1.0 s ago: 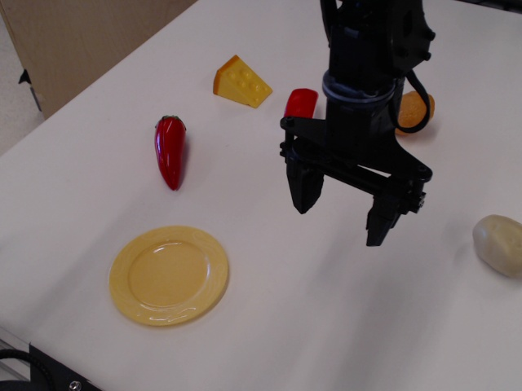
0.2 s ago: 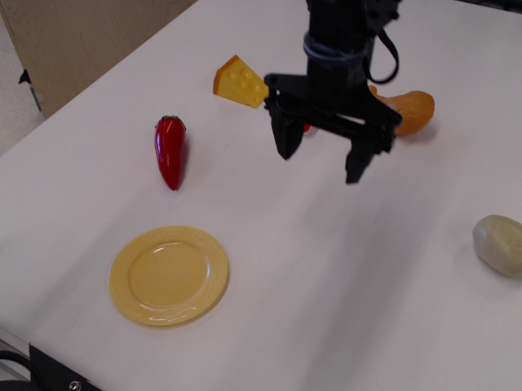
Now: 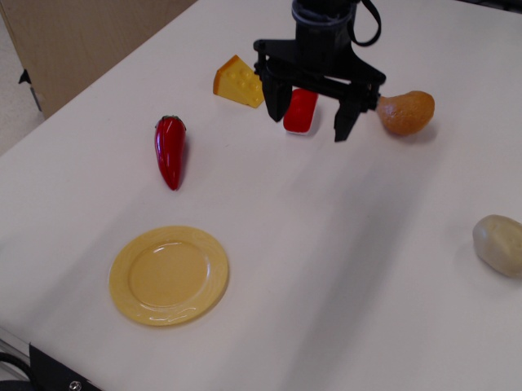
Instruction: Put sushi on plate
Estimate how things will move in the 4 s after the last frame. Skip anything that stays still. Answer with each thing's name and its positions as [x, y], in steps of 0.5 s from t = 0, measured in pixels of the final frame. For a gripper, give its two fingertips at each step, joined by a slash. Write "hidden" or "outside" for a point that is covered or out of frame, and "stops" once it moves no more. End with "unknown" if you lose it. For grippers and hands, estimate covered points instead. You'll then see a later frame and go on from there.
red and white sushi: [300, 111] [300, 111] [300, 111] [301, 115] [278, 126] [214, 194] [146, 270] [138, 267] [144, 270]
black robot gripper: [277, 121]/[340, 141] [270, 87]/[327, 99] [283, 98]/[336, 107] [284, 115]/[324, 124] [260, 125]/[300, 137] [195, 188]/[240, 208] [127, 262]/[174, 285] [117, 257]/[167, 278] [108, 244]/[177, 266]

